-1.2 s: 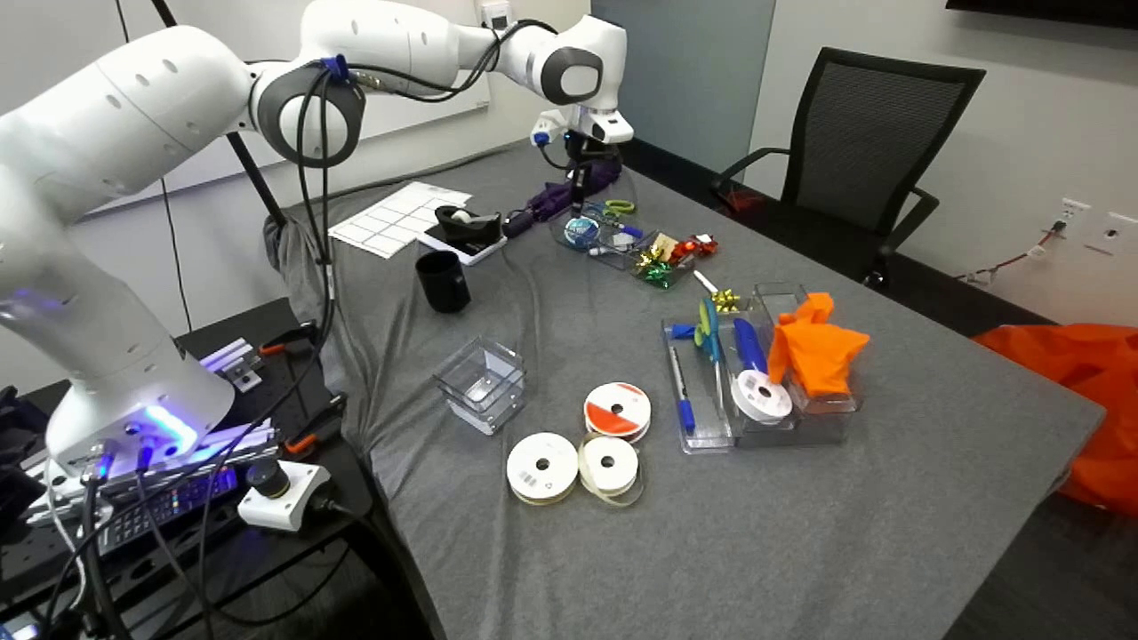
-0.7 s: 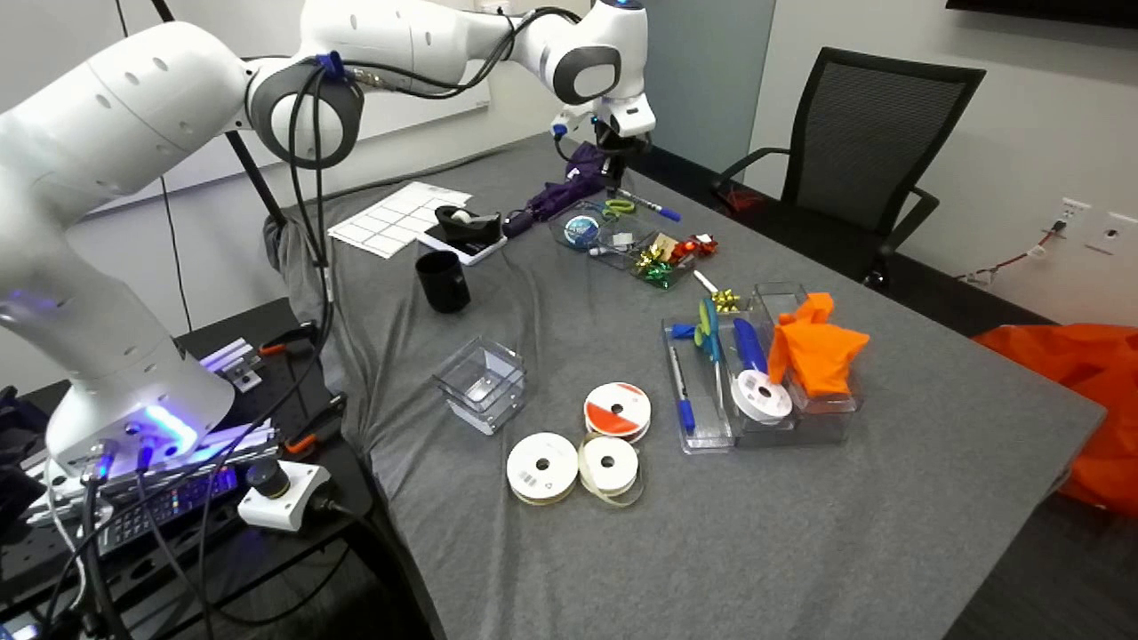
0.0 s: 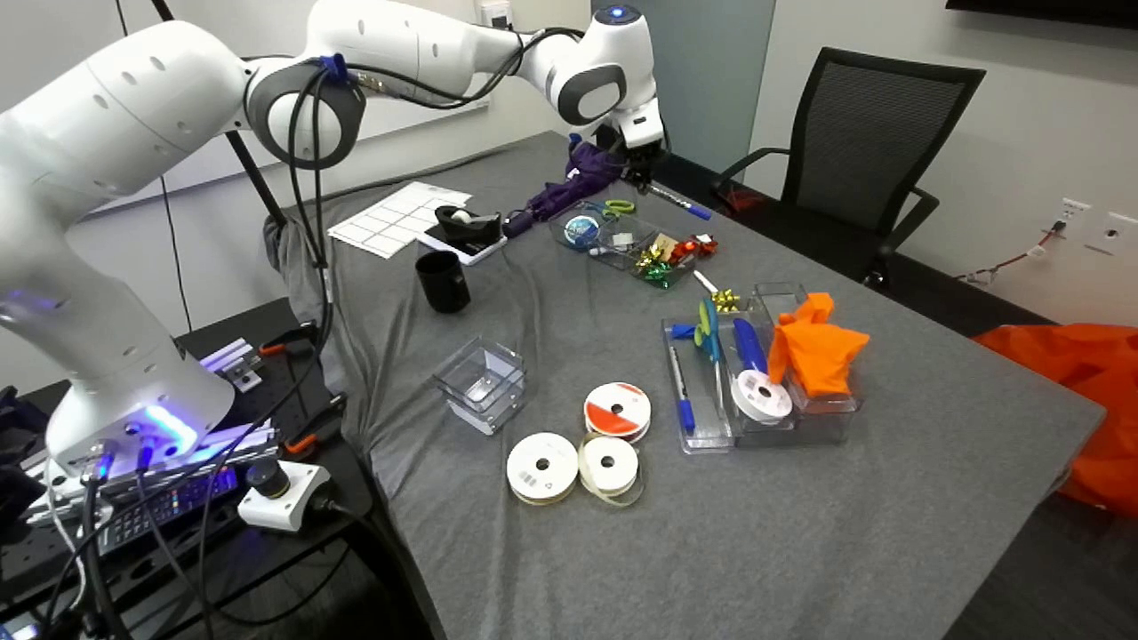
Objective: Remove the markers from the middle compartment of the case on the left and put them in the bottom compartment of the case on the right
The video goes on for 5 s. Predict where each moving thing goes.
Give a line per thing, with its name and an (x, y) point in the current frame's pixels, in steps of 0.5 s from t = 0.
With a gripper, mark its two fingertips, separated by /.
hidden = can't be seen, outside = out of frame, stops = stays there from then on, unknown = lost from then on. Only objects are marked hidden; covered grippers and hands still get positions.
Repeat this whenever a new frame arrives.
grey marker with blue cap: (677, 201) (677, 201) (664, 211) (651, 215) (651, 228) (656, 246) (662, 265) (660, 291) (657, 298) (665, 293) (675, 318)
gripper: (644, 193)/(648, 188) (647, 189)/(651, 184) (646, 190)/(653, 186) (639, 188)/(646, 186) (639, 190)/(646, 188) (650, 187)/(658, 185) (655, 228)/(663, 226) (648, 259)/(656, 258) (644, 265)/(653, 263) (653, 258)/(662, 257) (674, 276)/(684, 275)

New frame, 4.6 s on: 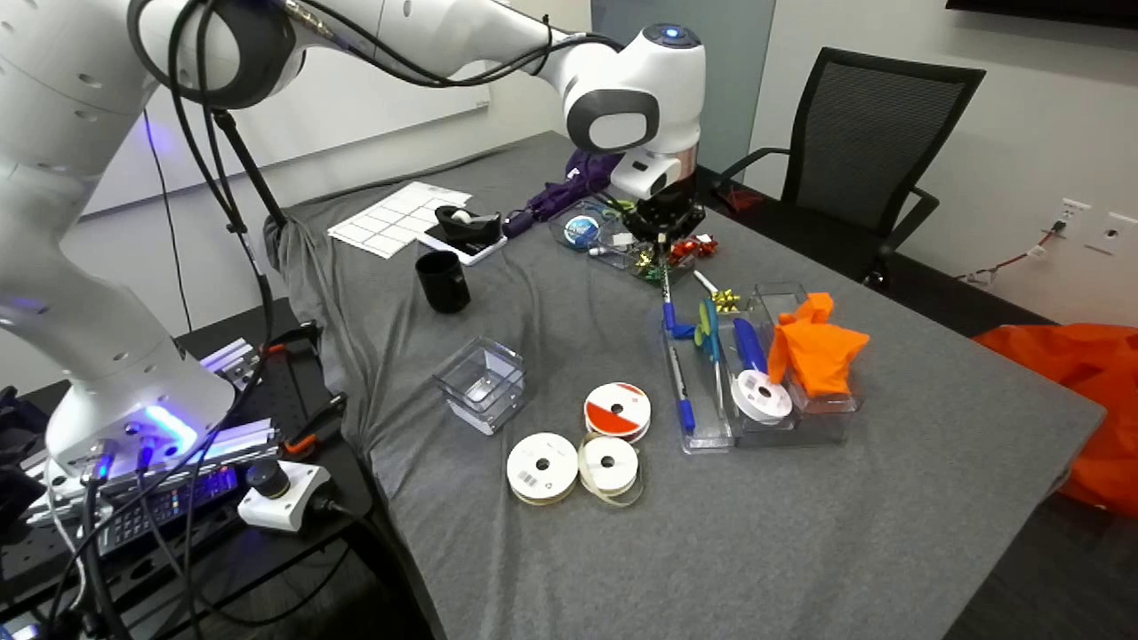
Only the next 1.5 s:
grey marker with blue cap: (667, 292) (677, 325) (687, 358) (693, 380)
gripper: (657, 257)/(666, 256) (678, 283)/(687, 283) (685, 313)/(695, 312) (670, 329)/(704, 325)

